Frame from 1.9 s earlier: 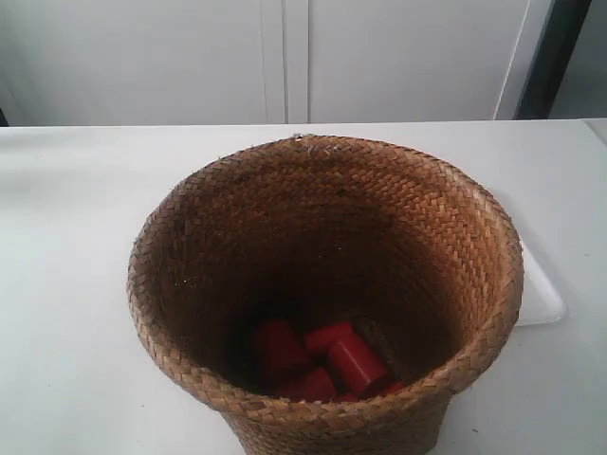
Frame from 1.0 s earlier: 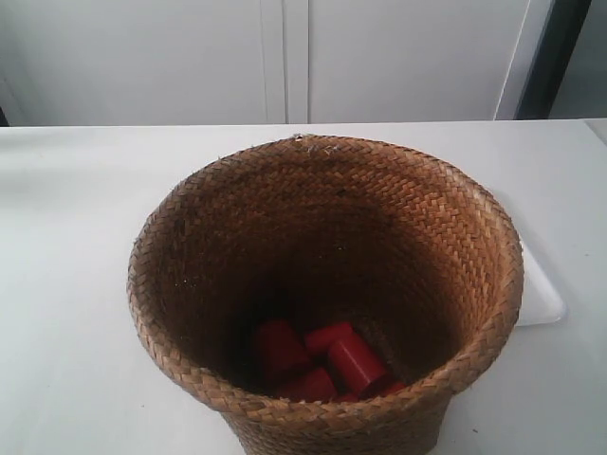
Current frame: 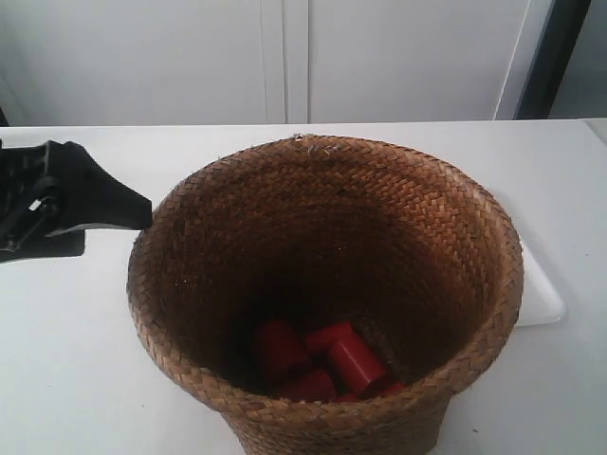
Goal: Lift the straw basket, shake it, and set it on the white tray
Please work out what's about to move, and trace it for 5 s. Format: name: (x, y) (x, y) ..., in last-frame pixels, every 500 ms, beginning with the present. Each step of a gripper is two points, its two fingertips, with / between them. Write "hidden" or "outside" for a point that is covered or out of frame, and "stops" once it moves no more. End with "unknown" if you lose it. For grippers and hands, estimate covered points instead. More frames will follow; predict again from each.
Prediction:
woven straw basket: (325, 300) (325, 300) (324, 300) (313, 304) (314, 311) (311, 306) (324, 294) (342, 340) (346, 298) (324, 235) (311, 180)
left gripper: (150, 214)/(83, 243) (196, 213)/(152, 234) (196, 225)/(157, 241) (182, 242)/(169, 248) (183, 240)/(171, 247) (188, 234)/(174, 240) (204, 214)/(188, 219) (186, 264)/(165, 270) (176, 235)/(152, 241) (148, 167)/(124, 175) (123, 41)/(98, 54)
right gripper: outside outside outside outside outside (411, 233)/(455, 264) (417, 223)/(445, 239) (482, 250)/(508, 262) (509, 224)/(535, 238) (478, 191)/(504, 205) (514, 69)/(540, 83)

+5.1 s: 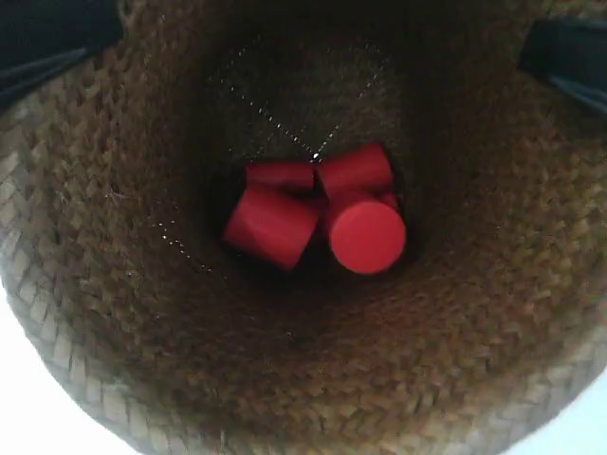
woven straw basket: (311, 171) (311, 194) (324, 214) (342, 256) (352, 239) (388, 180) (440, 164) (472, 172) (471, 187) (478, 188) (478, 188)
left gripper: (121, 19)/(97, 33) (125, 54)/(102, 62) (148, 87)/(123, 96) (189, 141)/(166, 149) (203, 113)/(183, 117) (243, 61)/(228, 70) (325, 70)/(307, 78) (367, 79)/(350, 88) (371, 86)/(354, 95) (325, 117)/(307, 126) (193, 175)/(174, 189)
right gripper: (525, 45)/(550, 59) (500, 98)/(526, 111) (501, 102)/(528, 115) (496, 140)/(522, 152) (500, 131)/(525, 141) (529, 91)/(550, 100) (570, 77)/(586, 87) (592, 60)/(603, 72) (578, 88)/(595, 95) (585, 93)/(603, 95) outside

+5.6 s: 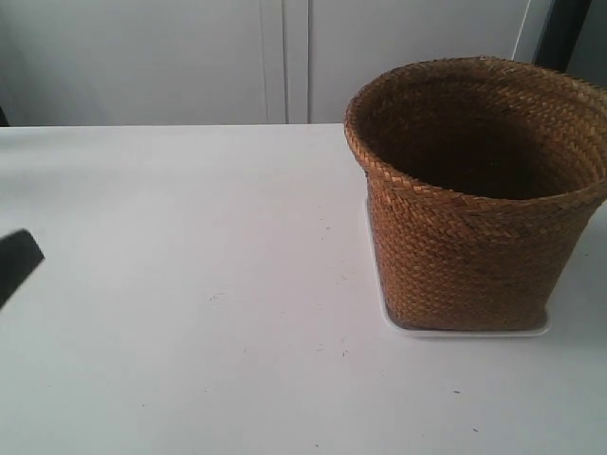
left gripper: (34, 245)/(14, 265) (19, 314)/(8, 334) (5, 384)/(1, 403) outside outside outside outside outside outside outside outside

